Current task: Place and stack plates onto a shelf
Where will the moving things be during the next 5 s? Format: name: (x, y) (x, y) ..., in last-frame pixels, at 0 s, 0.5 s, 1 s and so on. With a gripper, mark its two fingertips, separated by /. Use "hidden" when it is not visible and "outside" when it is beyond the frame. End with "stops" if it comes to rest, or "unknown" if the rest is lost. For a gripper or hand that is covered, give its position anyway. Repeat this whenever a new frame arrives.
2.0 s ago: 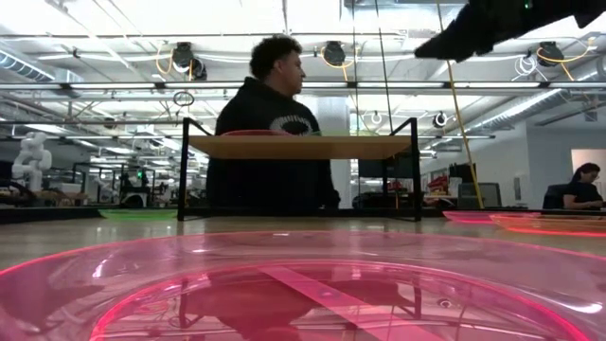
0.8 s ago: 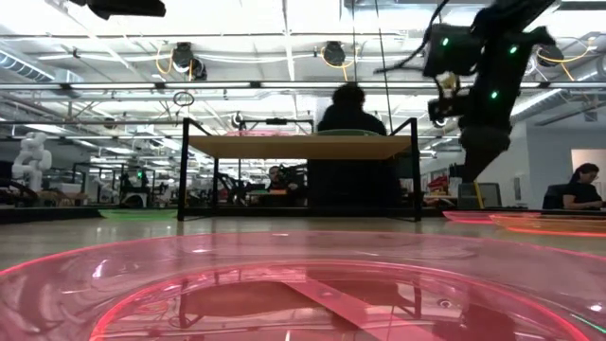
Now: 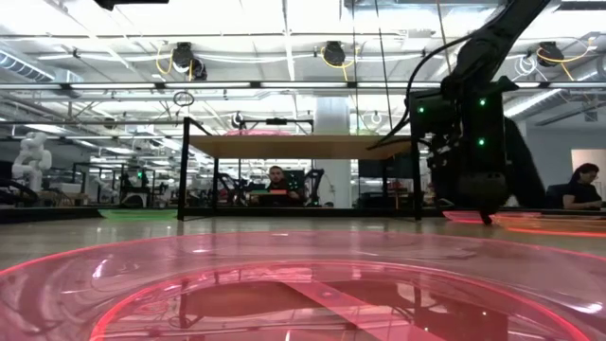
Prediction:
pink plastic plate: (490, 218) (490, 218) (492, 205) (478, 175) (441, 139) (404, 102) (368, 84) (343, 97) (344, 121) (340, 123) (341, 128)
robot's right gripper: (487, 220)/(488, 211) (492, 216)/(492, 215) (476, 189)/(476, 189) (464, 150)/(464, 150) (452, 114)/(452, 114) (404, 42)/(404, 42) (356, 41)/(356, 41) (332, 85)/(332, 85) (334, 110)/(334, 110) (330, 109)/(331, 108) (331, 99)/(333, 97)

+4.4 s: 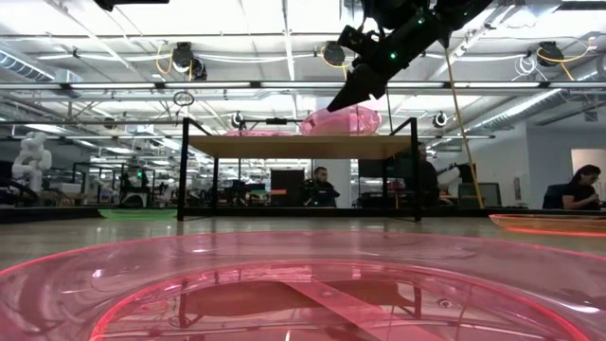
pink plastic plate: (340, 122) (341, 127) (342, 132) stops
robot's left gripper: outside outside outside (161, 50)/(165, 50) (138, 120)/(142, 123) (137, 149)/(139, 154) (143, 145)/(151, 160) (150, 144)/(157, 160) (142, 147)/(152, 163) (143, 161)/(152, 174) (130, 199)/(137, 209)
robot's right gripper: (330, 109)/(331, 108) (331, 108)/(332, 106) (338, 10)/(339, 14) outside outside outside outside outside outside/(387, 5) outside outside

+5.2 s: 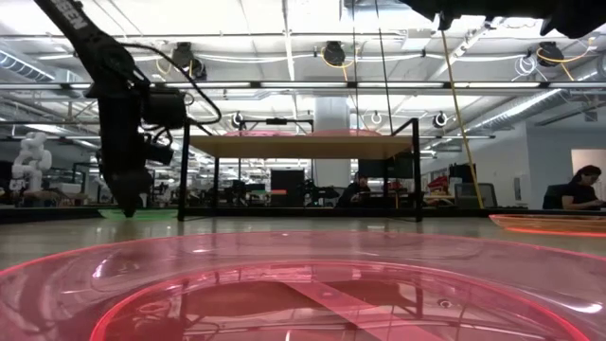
green plastic plate: (138, 215) (135, 213) (131, 210) (128, 207) (132, 178) (171, 115) (241, 80) (269, 109) (268, 130) stops
robot's left gripper: (125, 205)/(132, 218) (129, 212)/(136, 222) (133, 217)/(135, 220) (130, 218)/(130, 218) (139, 177)/(139, 177) (166, 108)/(166, 108) (235, 66)/(235, 66) (253, 119)/(253, 119) (247, 128)/(247, 128) stops

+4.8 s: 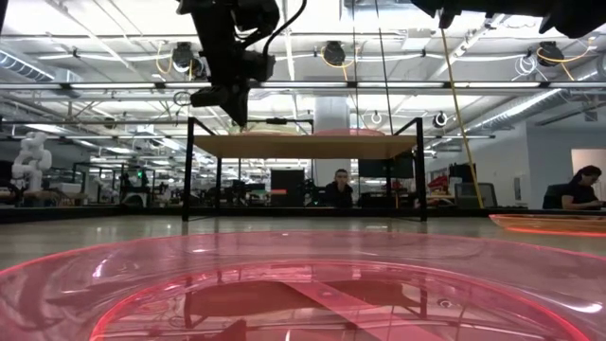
robot's left gripper: (245, 124)/(243, 126) (243, 124)/(241, 126) (261, 64)/(259, 65) (240, 17)/(239, 16) outside outside outside outside outside outside outside

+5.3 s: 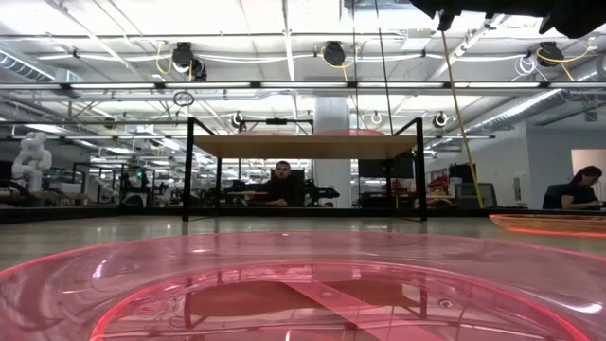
orange plastic plate: (562, 224) (562, 224) (562, 224) (562, 224) (562, 224) (562, 224) (562, 224) (562, 224) (534, 213) (430, 93) (366, 45)
robot's left gripper: outside outside (236, 14)/outside (207, 55)/(214, 56) (172, 65)/(187, 76) (172, 49)/(177, 25) (175, 43)/(180, 18) stops
robot's right gripper: outside outside outside (395, 66)/(395, 71) (428, 116)/(427, 118) (525, 177)/(516, 177) (555, 208)/(536, 198) (571, 230)/(552, 214) (567, 223)/(567, 223) (436, 48)/(436, 48) outside

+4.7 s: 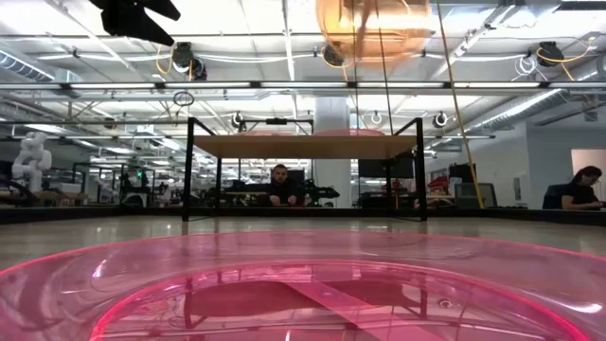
orange plastic plate: (374, 19) (361, 63) (348, 107) (345, 126) (348, 127) (347, 134) stops
robot's right gripper: outside (350, 38)/(350, 38) (341, 107)/(341, 107) (349, 120)/(349, 120) (347, 118)/(347, 117) (338, 111)/(338, 108) (338, 41)/(340, 42) (369, 34)/(368, 40) (380, 41)/(378, 49) (381, 48)/(380, 56) (381, 48)/(380, 56)

